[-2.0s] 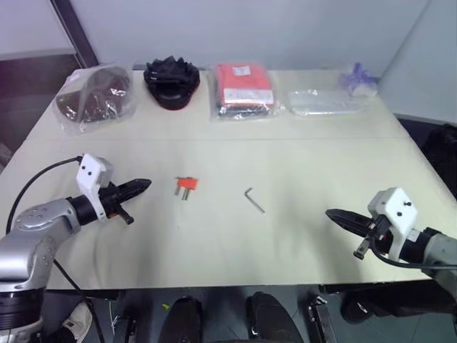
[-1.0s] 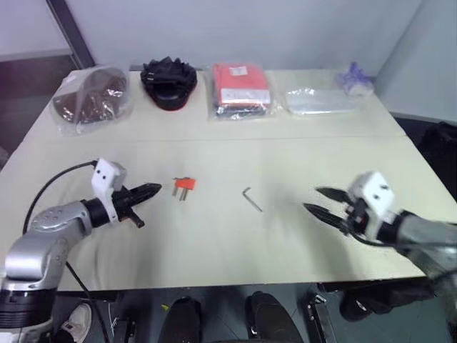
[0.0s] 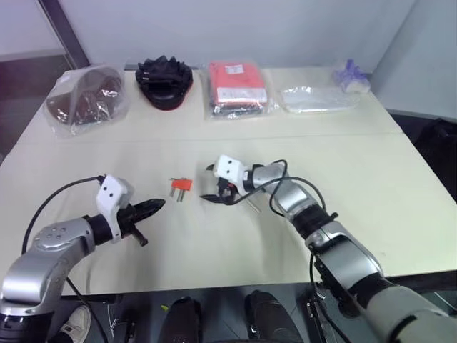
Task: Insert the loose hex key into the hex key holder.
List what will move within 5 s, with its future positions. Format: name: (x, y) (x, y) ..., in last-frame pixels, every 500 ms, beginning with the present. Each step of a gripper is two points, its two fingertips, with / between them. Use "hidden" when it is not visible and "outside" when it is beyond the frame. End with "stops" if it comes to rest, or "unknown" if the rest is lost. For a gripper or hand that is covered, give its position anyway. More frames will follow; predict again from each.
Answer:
orange hex key holder: (181, 186) (179, 186) (178, 187) (176, 187) (173, 187) (198, 172) (230, 161) (244, 162) stops
left gripper: (166, 202)/(164, 200) (165, 200)/(163, 199) (164, 200)/(162, 198) (164, 199)/(161, 198) (164, 202)/(161, 201) (169, 194)/(167, 193) (204, 168)/(202, 166) (235, 170)/(227, 153) (243, 168)/(233, 154) (250, 166)/(239, 155) (253, 162)/(241, 153)
right gripper: (199, 197)/(206, 169) (191, 195)/(199, 168) (185, 195)/(195, 169) (179, 196)/(190, 171) (176, 192)/(181, 179) (201, 177)/(205, 166) (237, 168)/(238, 154) (253, 169)/(252, 153) (252, 169)/(249, 152) (251, 168)/(247, 152) (248, 177)/(246, 150)

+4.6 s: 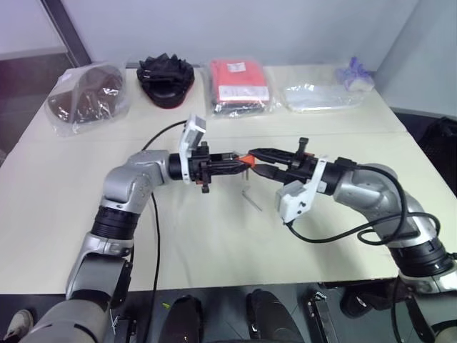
orange hex key holder: (244, 161) (240, 160) (217, 162) (211, 158) (208, 159) (206, 158) (206, 156) (243, 146) (256, 144) stops
silver hex key: (251, 199) (251, 199) (251, 199) (255, 198) (253, 198) (253, 198) (252, 197) (313, 98) (295, 84) (271, 97) (270, 103)
left gripper: (251, 166)/(239, 155) (247, 163)/(237, 154) (224, 167)/(217, 158) (217, 162)/(210, 155) (215, 164)/(208, 156) (213, 163)/(206, 155) (213, 161)/(206, 154) (249, 150)/(242, 142) (261, 148)/(254, 139) stops
right gripper: (251, 168)/(248, 152) (254, 177)/(255, 150) (270, 182)/(285, 155) (250, 199)/(265, 177) (246, 197)/(257, 181) (244, 199)/(249, 189) (246, 194)/(248, 190) (309, 92)/(313, 90) (294, 74)/(298, 72) (268, 89)/(273, 88) (267, 95)/(271, 94)

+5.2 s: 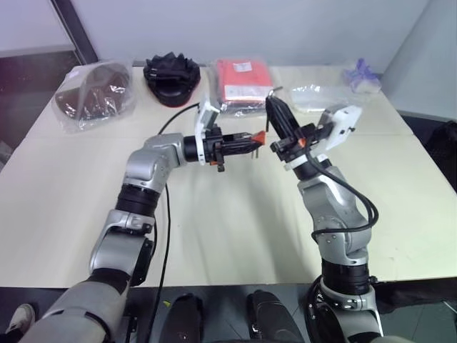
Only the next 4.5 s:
orange hex key holder: (256, 140) (257, 140) (258, 140) (258, 138) (257, 135) (258, 134) (258, 134) (259, 155) (261, 182) (262, 198)
silver hex key: (270, 106) (267, 105) (264, 102) (264, 104) (264, 103) (265, 114) (265, 129) (266, 152) (267, 180) (268, 197)
left gripper: (262, 144)/(254, 135) (263, 144)/(255, 136) (264, 144)/(256, 136) (264, 142)/(256, 134) (263, 139)/(255, 132) (263, 138)/(256, 131) (264, 136)/(256, 130) (258, 152)/(248, 146) (249, 173)/(237, 167) (233, 183)/(221, 172)
right gripper: (266, 98)/(271, 96) (263, 96)/(267, 95) (260, 94)/(264, 92) (259, 96)/(264, 94) (261, 93)/(265, 92) (258, 113)/(268, 110) (253, 138)/(271, 134) (271, 160)/(286, 154) (282, 171)/(297, 165) (283, 182)/(298, 176)

